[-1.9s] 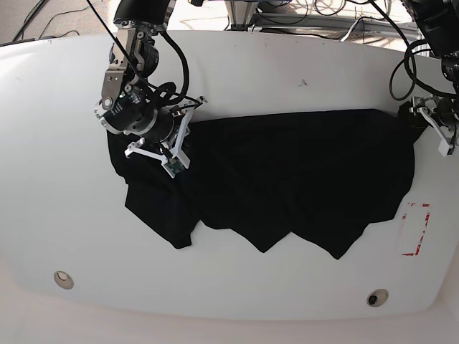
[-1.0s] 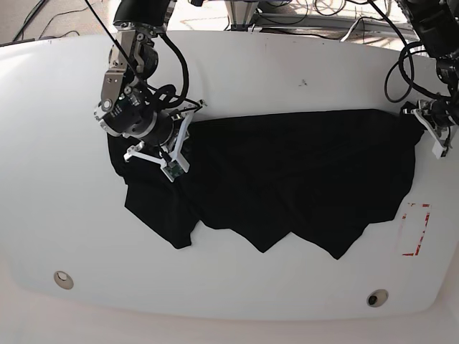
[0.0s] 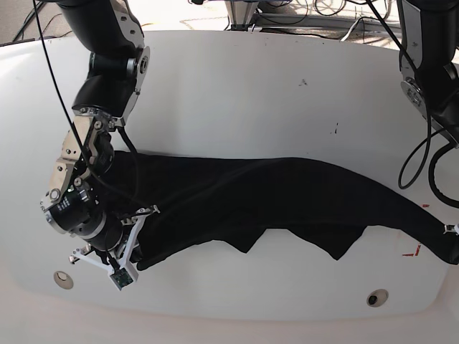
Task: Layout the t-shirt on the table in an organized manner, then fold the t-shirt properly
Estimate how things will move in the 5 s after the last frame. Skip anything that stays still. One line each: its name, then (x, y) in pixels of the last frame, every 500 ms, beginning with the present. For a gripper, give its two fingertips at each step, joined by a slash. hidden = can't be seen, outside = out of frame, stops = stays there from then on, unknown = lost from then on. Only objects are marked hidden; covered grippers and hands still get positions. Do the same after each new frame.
black t-shirt: (258, 204) (240, 252) (197, 251) (193, 245) (202, 240) (208, 238) stops
robot's left gripper: (456, 261)/(454, 261) outside outside outside/(458, 286) (413, 211)/(396, 212) (350, 212)/(330, 210) (330, 216)/(311, 216) (301, 212)/(285, 216) (298, 217)/(281, 220) (302, 229)/(286, 232) (315, 230)/(299, 235)
robot's right gripper: (139, 253)/(138, 254) (107, 323)/(106, 324) outside (111, 312)/(110, 313) (131, 278)/(130, 278) (134, 262)/(133, 263) (134, 255)/(133, 256) (134, 254)/(133, 255) (131, 253)/(130, 253) stops

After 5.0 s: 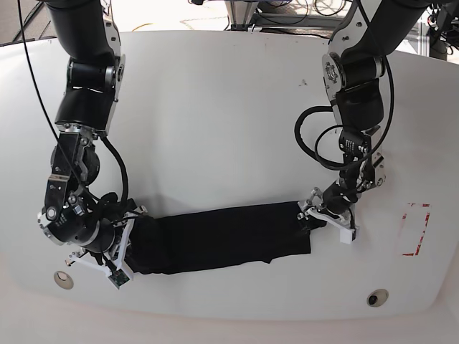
black t-shirt: (209, 238) (209, 238) (209, 238) (209, 238) (209, 239) (216, 243) (237, 251) (252, 272) (251, 299) (263, 277) (264, 213)
robot's left gripper: (315, 230)/(299, 235) (309, 222)/(294, 229) (306, 222)/(294, 228) (306, 226)/(296, 230) (302, 231)/(302, 231) (328, 254)/(327, 254) (382, 283)/(381, 283) (440, 320)/(439, 320) outside (458, 330)/(457, 331) (443, 236)/(442, 236)
robot's right gripper: (128, 252)/(127, 253) (128, 252)/(127, 253) (128, 252)/(127, 253) (128, 252)/(127, 253) (128, 252)/(127, 253) (117, 262)/(116, 263) (100, 300)/(99, 300) (82, 327)/(81, 328) outside (67, 311)/(66, 312) (88, 222)/(87, 223)

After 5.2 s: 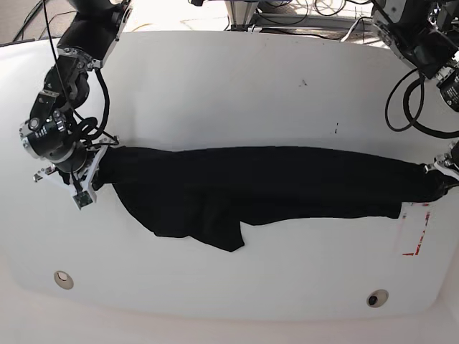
black t-shirt: (262, 188) (262, 159) (264, 154) stops
robot's left gripper: (437, 202)/(436, 202) (432, 141)/(431, 141) (432, 124)/(431, 124) (451, 109)/(428, 111) outside/(455, 127) outside outside/(458, 141) outside/(448, 145) (422, 185)/(413, 183) (393, 157)/(389, 155) (376, 142)/(373, 141)
robot's right gripper: (92, 186)/(91, 187) (110, 132)/(109, 133) (126, 109)/(101, 119) (126, 108)/(101, 118) (115, 154)/(88, 162) (132, 198)/(109, 203) (154, 195)/(132, 198) (169, 176)/(147, 181) (162, 181)/(149, 188) (162, 157)/(162, 157) (167, 136)/(167, 136)

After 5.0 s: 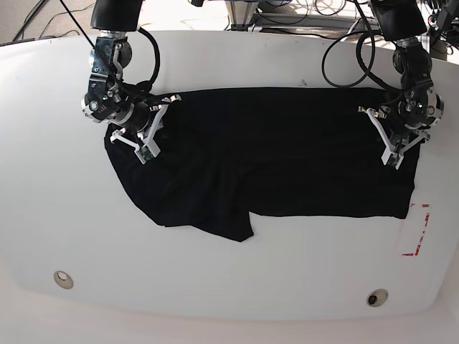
black t-shirt: (263, 154) (251, 167) (242, 177) (242, 177) (242, 177) (242, 177) (242, 177) (242, 177) (239, 177) (238, 176) (235, 174)
robot's left gripper: (376, 142)/(373, 141) (355, 166)/(351, 164) (363, 166)/(359, 164) (375, 186)/(356, 176) (385, 192)/(366, 183) (385, 192)/(366, 183) (385, 192)/(366, 183) (384, 188)/(365, 179) (384, 188)/(365, 179) (384, 186)/(365, 178) (382, 177)/(363, 168)
robot's right gripper: (167, 136)/(167, 136) (148, 158)/(148, 158) (130, 180)/(130, 180) (120, 177)/(91, 188) (138, 191)/(115, 197) (145, 190)/(123, 194) (148, 184)/(129, 187) (139, 188)/(135, 189) (127, 192)/(126, 192) (129, 156)/(128, 156) (134, 118)/(134, 119)

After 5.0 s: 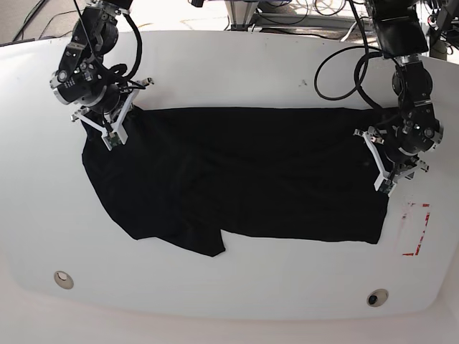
robot's left gripper: (382, 177)/(363, 168) (385, 171)/(366, 163) (392, 160)/(374, 151) (405, 159)/(387, 150) (405, 157)/(387, 147) (412, 141)/(389, 134) (395, 140)/(373, 133) (382, 142)/(370, 139) (394, 138)/(382, 133) (406, 141)/(386, 134) (413, 135)/(392, 127)
robot's right gripper: (134, 118)/(134, 119) (129, 121)/(129, 122) (124, 117)/(123, 117) (121, 120)/(121, 121) (123, 130)/(114, 134) (126, 129)/(114, 134) (126, 129)/(114, 133) (122, 136)/(110, 141) (94, 141)/(68, 146) (81, 130)/(59, 130) (86, 126)/(65, 124)

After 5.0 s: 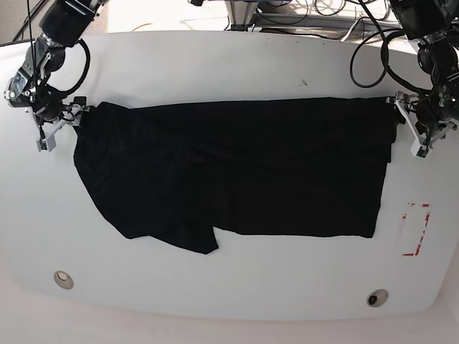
black t-shirt: (229, 168) (229, 168) (229, 169) (228, 169) (227, 165) (230, 158) (233, 151) (235, 144) (235, 140) (234, 135) (232, 130)
robot's left gripper: (413, 135)/(392, 127) (403, 128)/(382, 120) (398, 128)/(378, 121) (385, 130)/(378, 127) (393, 129)/(386, 126) (403, 123)/(396, 120) (408, 121)/(400, 116) (415, 108)/(399, 98) (414, 106)/(399, 96) (413, 103)/(397, 92) (414, 102)/(398, 91)
robot's right gripper: (86, 126)/(65, 124) (84, 126)/(75, 126) (86, 127)/(75, 126) (82, 126)/(79, 126) (75, 120)/(74, 120) (73, 113)/(71, 113) (73, 110)/(71, 110) (78, 98)/(68, 99) (76, 95)/(74, 96) (75, 87)/(74, 87) (77, 79)/(73, 79)

